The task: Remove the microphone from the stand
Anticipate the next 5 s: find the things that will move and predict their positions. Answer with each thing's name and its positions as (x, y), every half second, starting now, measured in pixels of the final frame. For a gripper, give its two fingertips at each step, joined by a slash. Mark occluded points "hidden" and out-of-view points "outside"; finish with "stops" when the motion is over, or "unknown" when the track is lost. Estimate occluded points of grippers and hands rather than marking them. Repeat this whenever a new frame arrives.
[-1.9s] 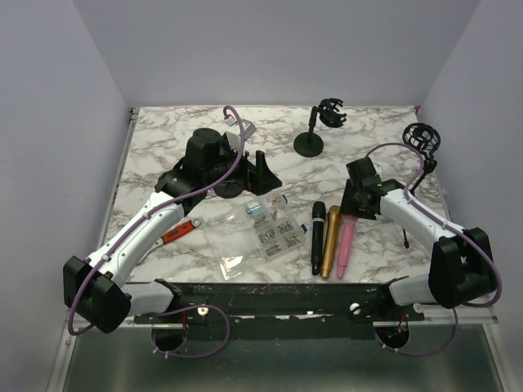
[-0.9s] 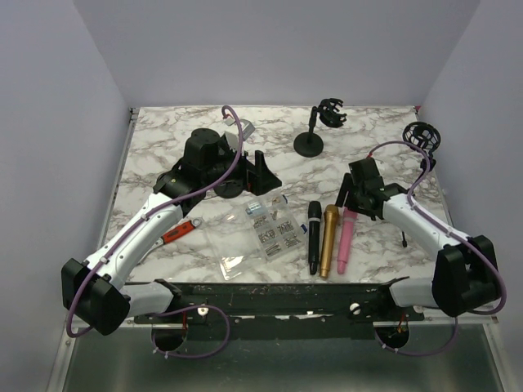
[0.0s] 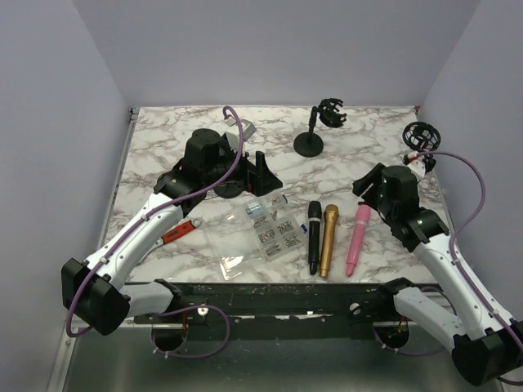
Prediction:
pink microphone: (357, 239) (355, 238) (348, 237) (343, 236) stops
black tripod microphone stand: (410, 177) (410, 177) (410, 177) (409, 176) (409, 175) (405, 170) (395, 160) (384, 149) stops
robot's left gripper: (263, 173)/(282, 183) (264, 173)/(283, 184) (266, 174)/(284, 185) (266, 174)/(285, 186) (265, 173)/(284, 185) (267, 174)/(285, 186) (267, 174)/(285, 186) (267, 174)/(285, 186) (266, 171)/(285, 184) (269, 155)/(287, 169) (262, 162)/(281, 178)
robot's right gripper: (357, 182)/(372, 193) (393, 193)/(406, 208) (400, 196)/(409, 206) (403, 203)/(406, 206) (402, 190)/(417, 203) (405, 189)/(411, 193) (388, 175)/(394, 178) (377, 162)/(387, 167) (384, 157)/(399, 176) (381, 166)/(381, 179) (384, 163)/(380, 173)

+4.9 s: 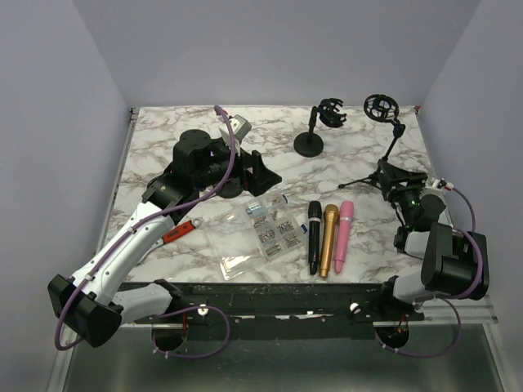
black tripod microphone stand: (384, 149) (384, 149) (384, 149) (384, 149) (384, 149) (388, 147) (392, 145) stops
robot's right gripper: (384, 163)/(381, 173) (385, 163)/(382, 170) (385, 162)/(382, 169) (385, 162)/(382, 167) (385, 162)/(385, 166) (388, 160)/(390, 164) (391, 158)/(395, 162) (388, 158)/(393, 160) (385, 159)/(398, 165) (384, 138)/(408, 149) (396, 87)/(421, 102)

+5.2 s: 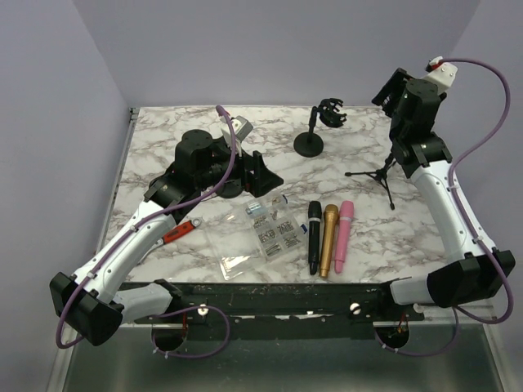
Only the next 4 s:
black tripod microphone stand: (393, 144) (392, 147) (391, 149) (391, 152) (390, 156) stops
robot's left gripper: (264, 165)/(283, 180) (265, 165)/(283, 180) (265, 165)/(284, 180) (265, 166)/(284, 180) (266, 166)/(284, 180) (265, 166)/(284, 180) (263, 170)/(281, 188) (224, 169)/(247, 191) (137, 203)/(164, 230)
robot's right gripper: (387, 87)/(412, 100) (381, 100)/(404, 112) (383, 105)/(406, 117) (387, 99)/(410, 112) (376, 136)/(398, 147) (371, 126)/(393, 137) (333, 169)/(350, 177) (338, 208)/(355, 213) (400, 208)/(418, 208)

